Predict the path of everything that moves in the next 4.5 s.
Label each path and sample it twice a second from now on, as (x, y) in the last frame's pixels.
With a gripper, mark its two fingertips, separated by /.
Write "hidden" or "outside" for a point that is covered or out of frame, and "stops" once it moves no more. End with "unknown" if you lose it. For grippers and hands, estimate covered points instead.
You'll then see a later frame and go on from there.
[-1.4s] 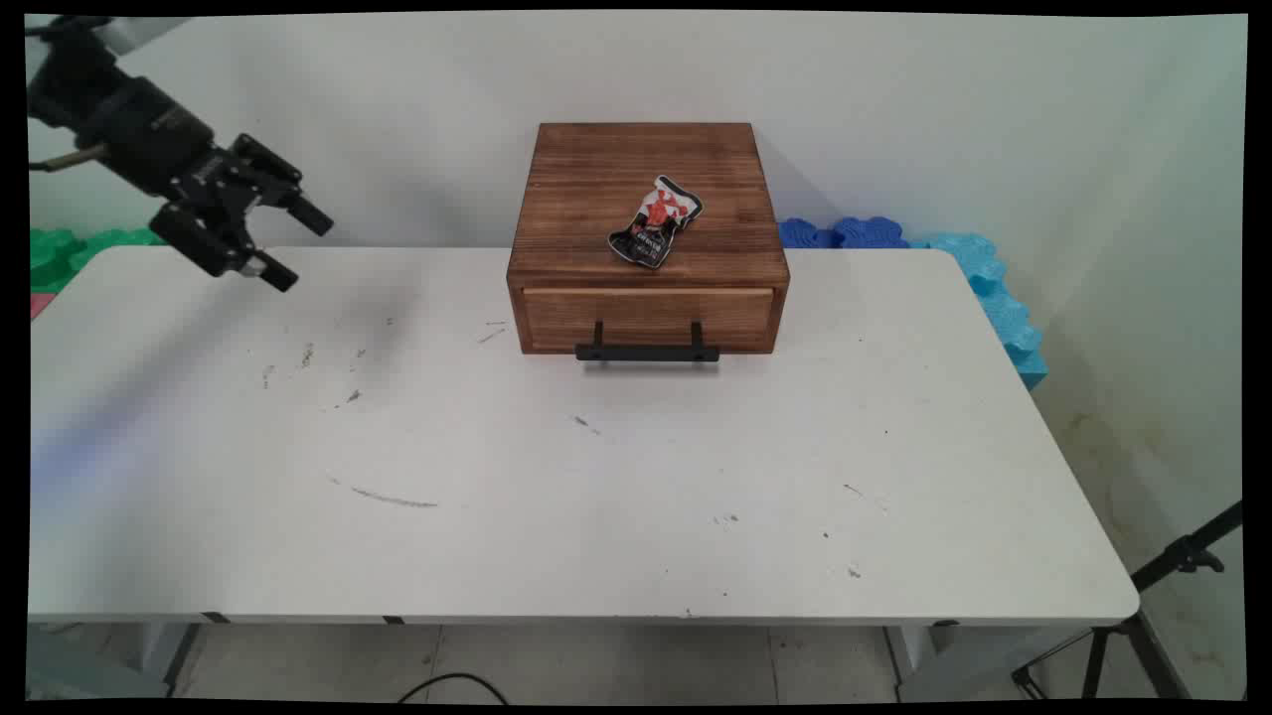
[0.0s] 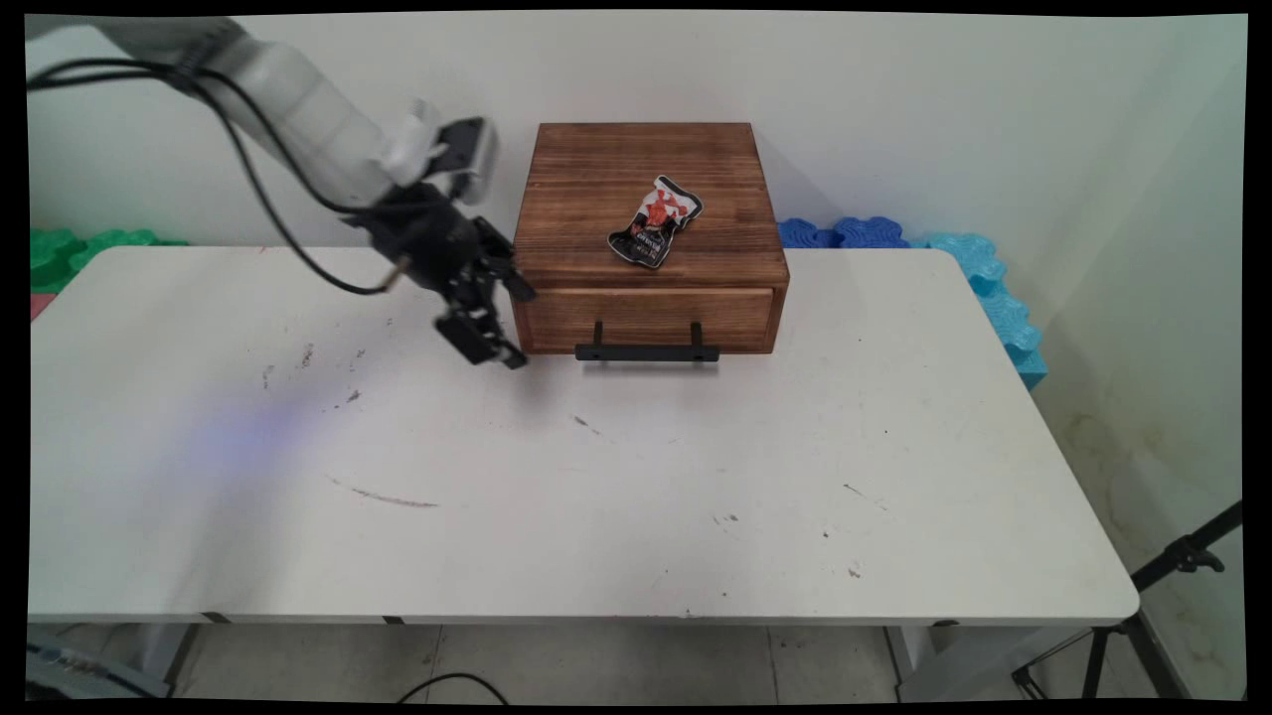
wooden drawer with black handle: (648, 272) (648, 272) (648, 272) (648, 272) (648, 285) (649, 309) (650, 331) (651, 351) (652, 371) (654, 391)
blue snack box: hidden hidden hidden hidden hidden (652, 292) (652, 305) (653, 325) (654, 346) (656, 365)
orange snack packet: hidden hidden hidden hidden hidden (662, 326) (663, 341) (664, 363) (666, 385) (667, 407)
black robot gripper: (529, 296)/(521, 363) (592, 311)/(591, 377) (631, 326)/(635, 390) (642, 343)/(649, 405) (645, 368)/(655, 432) (638, 400)/(646, 471) (632, 431)/(640, 508) (629, 461)/(638, 543) (626, 491)/(636, 578) (626, 517)/(636, 609)

